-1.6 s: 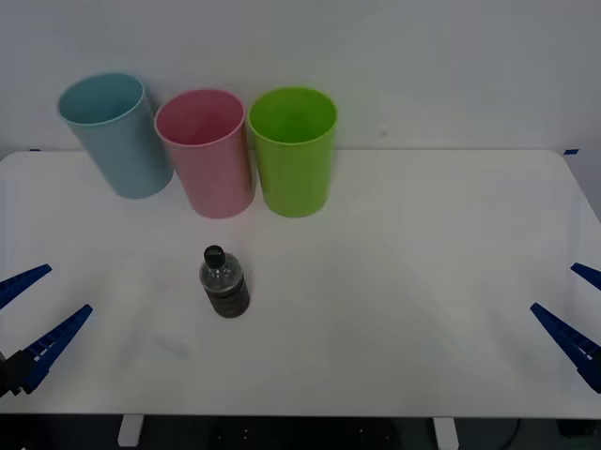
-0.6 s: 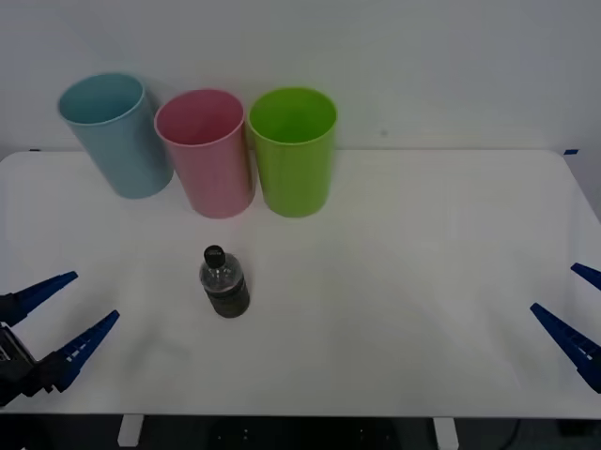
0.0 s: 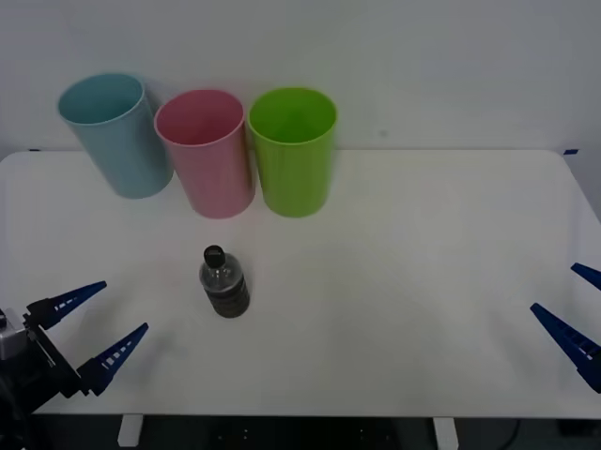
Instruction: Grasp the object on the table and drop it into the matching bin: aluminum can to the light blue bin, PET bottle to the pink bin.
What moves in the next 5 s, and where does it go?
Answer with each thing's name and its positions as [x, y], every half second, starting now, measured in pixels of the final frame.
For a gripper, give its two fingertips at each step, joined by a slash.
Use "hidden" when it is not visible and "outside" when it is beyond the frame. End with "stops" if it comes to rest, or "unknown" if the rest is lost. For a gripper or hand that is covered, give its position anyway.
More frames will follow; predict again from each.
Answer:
PET bottle with black cap: [224, 283] [224, 283] [224, 283] [224, 283] [224, 283] [224, 283] [224, 283] [218, 278] [204, 269] [167, 256] [116, 224]
robot's left gripper: [141, 322]/[102, 285] [168, 315]/[132, 279] [197, 307]/[161, 272] [217, 303]/[180, 269] [234, 293]/[199, 261] [245, 289]/[211, 256] [244, 286]/[214, 256] [231, 274]/[224, 267] [217, 265]/[210, 259] [181, 252]/[174, 246] [134, 219]/[126, 214]

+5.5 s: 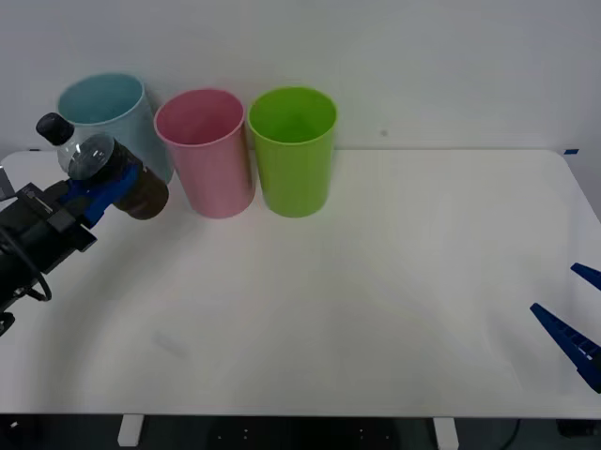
PET bottle with black cap: [106, 169] [101, 110] [116, 76] [146, 63] [173, 52] hidden hidden hidden hidden hidden hidden
robot's left gripper: [127, 164]/[119, 160] [122, 106]/[114, 104] [135, 75]/[127, 73] [161, 57]/[153, 55] [189, 50]/[179, 48] [194, 50]/[182, 47] [210, 52]/[166, 44] [199, 65]/[158, 58] [164, 91]/[128, 81] [120, 134]/[82, 120] [85, 182]/[47, 160]

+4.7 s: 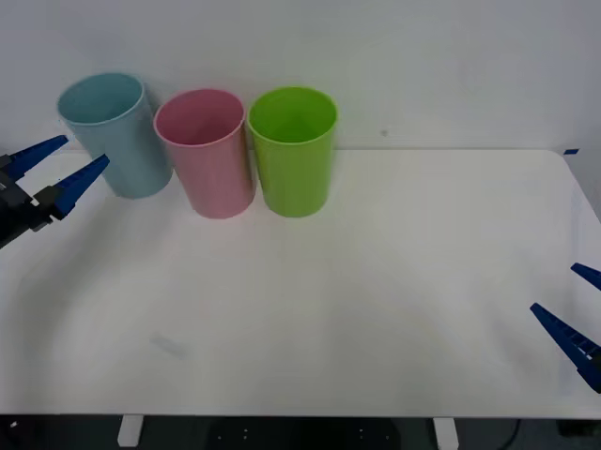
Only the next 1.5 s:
robot's left gripper: [100, 158]/[62, 140] [69, 206]/[31, 181] [47, 253]/[8, 224] [28, 293]/outside

